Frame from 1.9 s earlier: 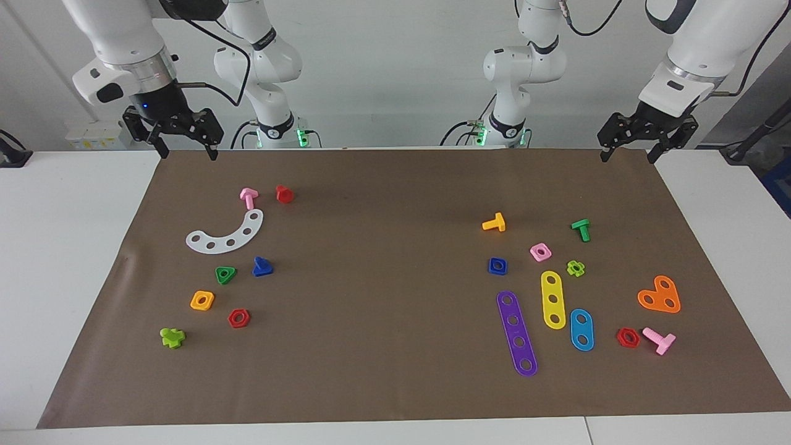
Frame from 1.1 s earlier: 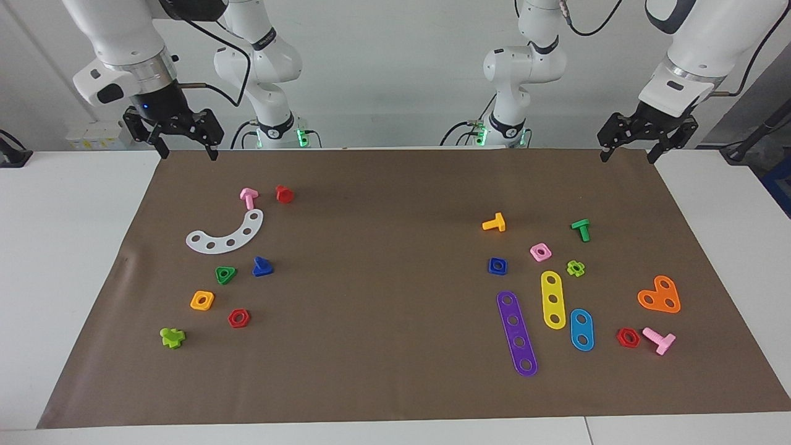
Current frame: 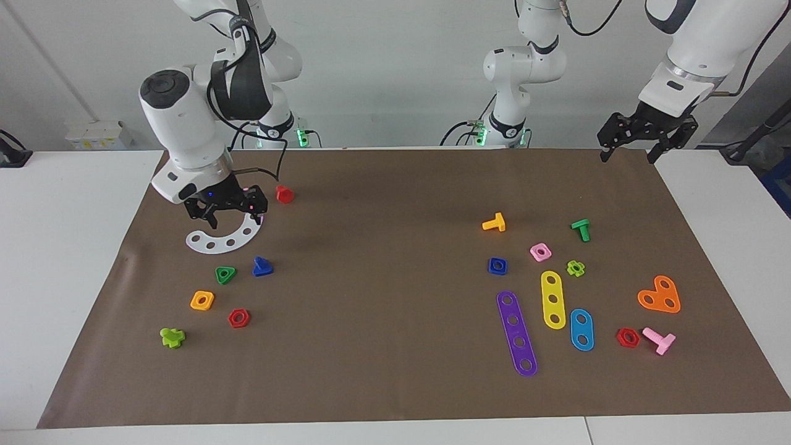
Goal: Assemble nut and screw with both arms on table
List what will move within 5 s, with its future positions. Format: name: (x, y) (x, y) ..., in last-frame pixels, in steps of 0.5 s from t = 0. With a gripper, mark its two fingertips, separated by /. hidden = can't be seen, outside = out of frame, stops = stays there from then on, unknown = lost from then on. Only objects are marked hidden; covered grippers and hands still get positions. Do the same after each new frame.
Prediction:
blue triangle-head screw: (262, 267) (262, 267) (262, 267) (262, 267) (262, 267) (262, 267) (262, 267) (263, 266) (274, 260) (316, 245) (366, 240)
robot's right gripper: (215, 225)/(256, 221) (232, 242)/(269, 238) (243, 258)/(278, 253) (242, 263)/(274, 257) (249, 265)/(271, 262) (252, 267)/(270, 264) (256, 267)/(265, 265) (257, 267)/(264, 265) (267, 259)/(275, 258) (306, 241)/(314, 241) (376, 239)/(384, 240)

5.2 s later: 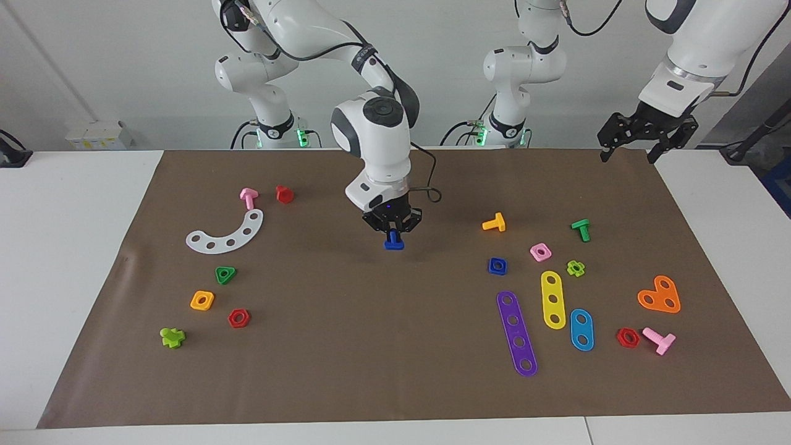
blue triangle-head screw: (393, 241) (402, 257) stops
robot's left gripper: (607, 158)/(651, 158) (606, 157)/(651, 158) (606, 157)/(650, 158) (604, 157)/(648, 158) (605, 162)/(650, 163) (590, 178)/(634, 180) (552, 213)/(592, 215) (524, 247)/(561, 249) (501, 263)/(536, 266) (488, 271)/(521, 272) (488, 270)/(519, 271)
robot's right gripper: (391, 240)/(398, 240) (398, 255)/(405, 256) (394, 256)/(401, 256) (385, 254)/(409, 256) (364, 247)/(400, 251) (298, 245)/(337, 252) (216, 208)/(258, 215) (161, 168)/(205, 173) (161, 156)/(206, 159) (161, 147)/(206, 150) (162, 147)/(206, 151)

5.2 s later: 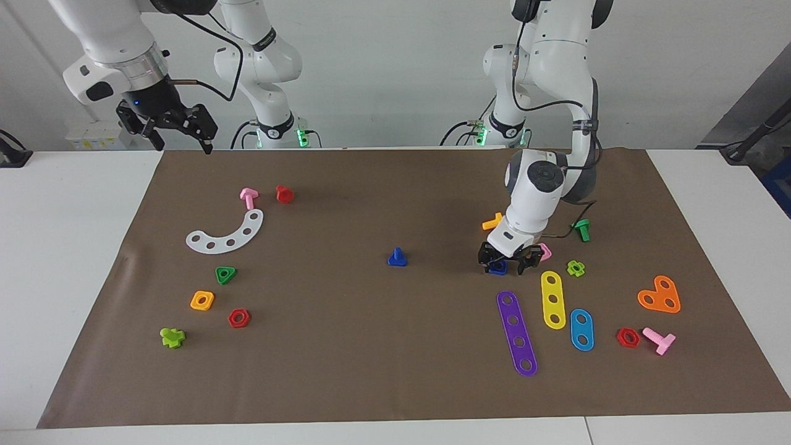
blue square nut: (497, 266) (497, 266) (498, 266) (504, 261) (484, 255) (442, 250) (413, 247) (407, 251) (398, 248) stops
robot's left gripper: (488, 269)/(518, 271) (484, 269)/(509, 270) (486, 268)/(510, 269) (495, 266)/(512, 267) (484, 259)/(502, 258) (432, 257)/(450, 255) (402, 252)/(420, 251) (397, 258)/(414, 257) (389, 254)/(405, 253) stops

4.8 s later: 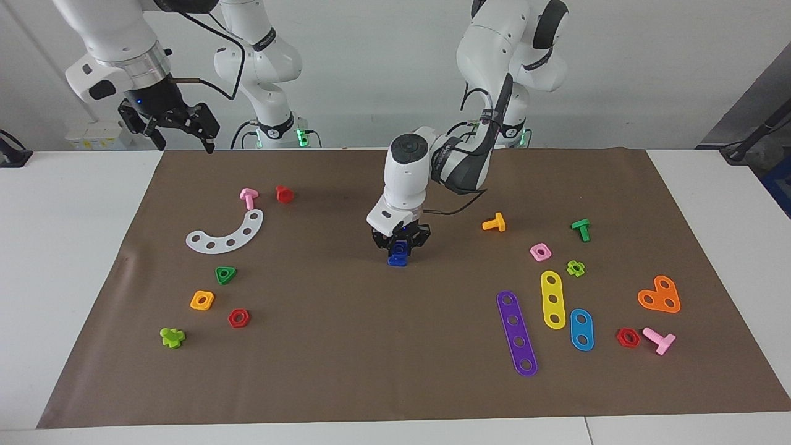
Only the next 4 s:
robot's left gripper: (390, 253)/(407, 252) (383, 252)/(416, 250) (400, 250)/(434, 248) (465, 243)/(502, 242) (538, 226)/(576, 225) (594, 189)/(637, 189) (611, 162)/(656, 161) (607, 159)/(651, 159) (604, 160)/(648, 160)

